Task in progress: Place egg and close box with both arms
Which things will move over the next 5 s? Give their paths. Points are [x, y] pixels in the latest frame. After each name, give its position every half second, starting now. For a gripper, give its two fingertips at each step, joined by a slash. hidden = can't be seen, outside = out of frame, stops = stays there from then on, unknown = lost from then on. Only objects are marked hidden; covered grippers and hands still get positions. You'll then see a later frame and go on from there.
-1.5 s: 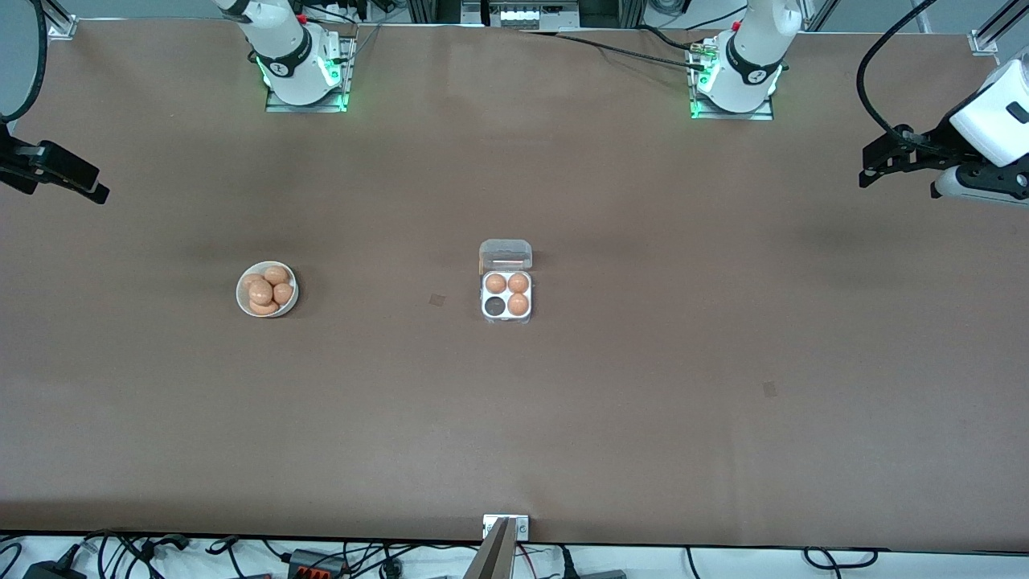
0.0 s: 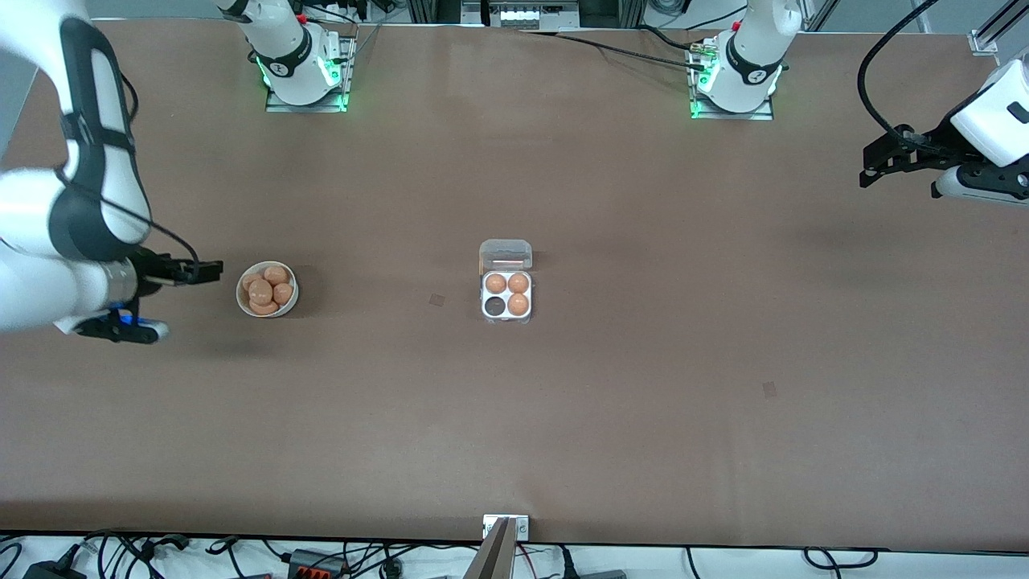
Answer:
brown egg: [260, 291] [260, 291] [260, 291] [260, 291] [260, 290] [260, 289] [259, 288] [251, 288] [240, 293] hidden hidden
robot's right gripper: [169, 258]/[217, 265] [209, 282]/[252, 289] [220, 300]/[262, 306] [234, 301]/[275, 306] [238, 299]/[275, 303] [250, 297]/[269, 299] [249, 296]/[269, 299] [239, 298]/[259, 300] [227, 310]/[249, 311] [275, 349]/[301, 345] [366, 365]/[393, 359]

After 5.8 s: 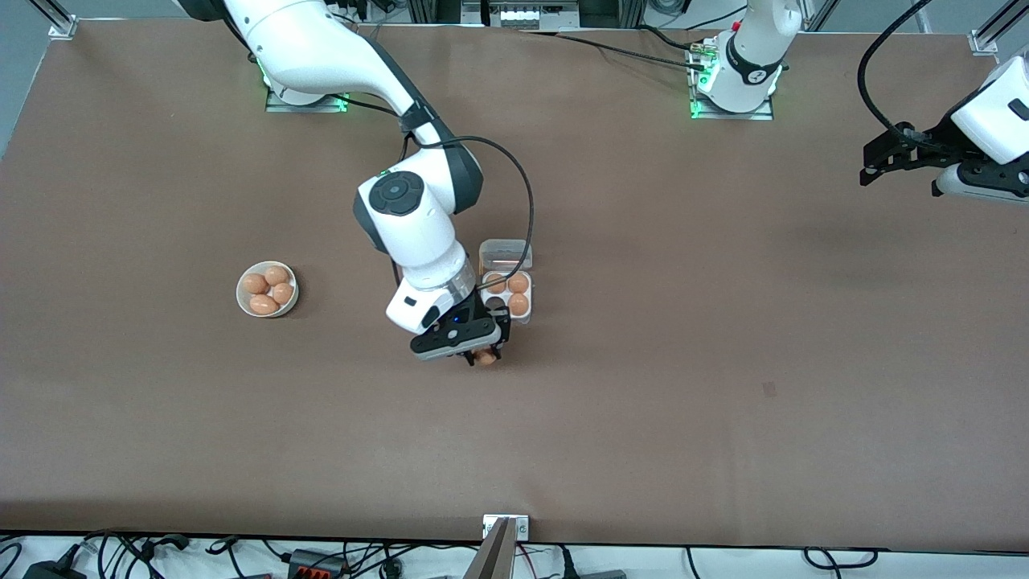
brown egg: [486, 355] [497, 331] [497, 318] [495, 312] stops
robot's left gripper: [865, 180]/[931, 191] [865, 180]/[931, 191] [865, 180]/[931, 191] [865, 180]/[931, 191] [865, 180]/[931, 191] [865, 180]/[931, 191] [863, 177]/[929, 188] [854, 178]/[917, 188] [843, 194]/[885, 201] [856, 190]/[857, 190] [743, 163]/[744, 163]
robot's right gripper: [473, 362]/[497, 356] [484, 339]/[506, 334] [485, 325]/[507, 322] [485, 319]/[506, 316] [482, 318]/[503, 316] [486, 314]/[503, 313] [482, 315]/[504, 315] [417, 317]/[466, 322] [265, 289]/[320, 303] [66, 240]/[134, 252] [33, 217]/[100, 230]

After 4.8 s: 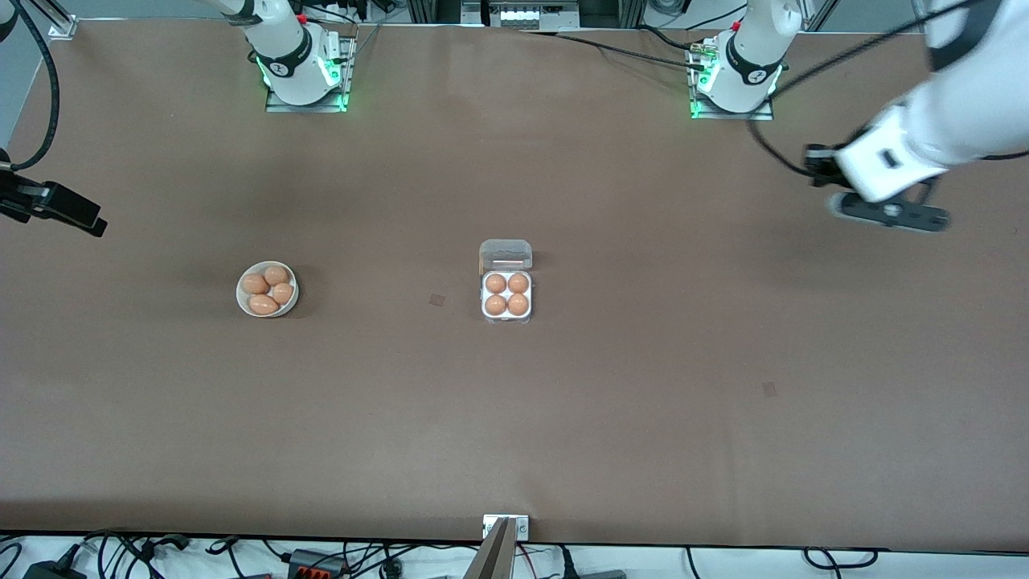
robot's left gripper: [812, 179]/[813, 179] [661, 160]/[662, 161] [559, 190]/[560, 190] [525, 214]/[526, 214] [514, 238]/[514, 238] [503, 266]/[503, 266] [551, 254]/[552, 254] [626, 230]/[630, 232] [707, 262]/[749, 277] [787, 246]/[849, 256] [853, 222]/[917, 220]
robot's right gripper: [31, 216]/[99, 230] [39, 221]/[104, 233] [12, 233]/[78, 246] [39, 209]/[99, 227] [31, 210]/[94, 224] [33, 209]/[97, 221] [3, 205]/[69, 217] [24, 208]/[90, 217] [37, 209]/[102, 218] stops

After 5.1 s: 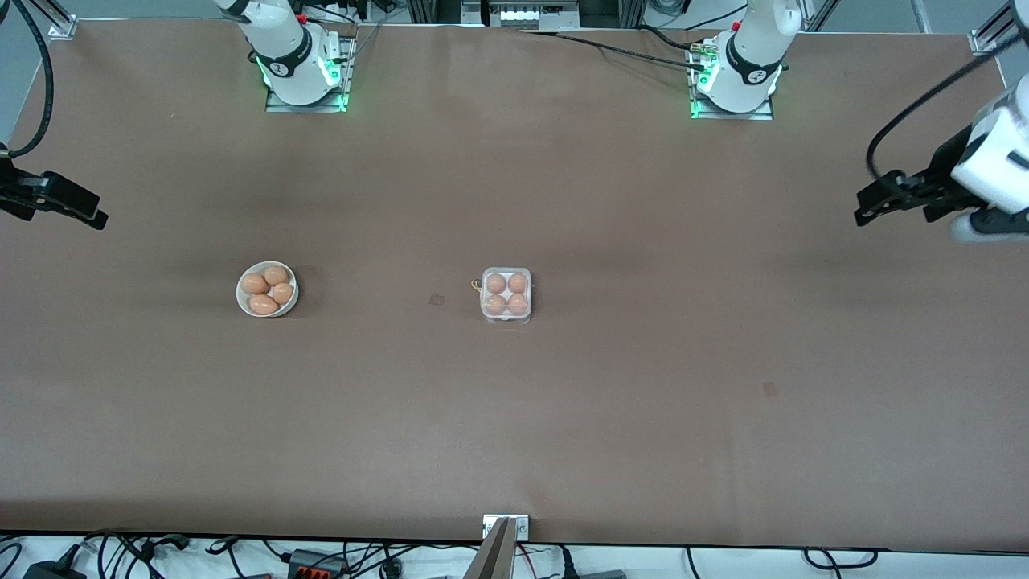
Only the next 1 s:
robot's left gripper: [861, 220]/[925, 217] [865, 190]/[932, 192] [864, 189]/[931, 192]

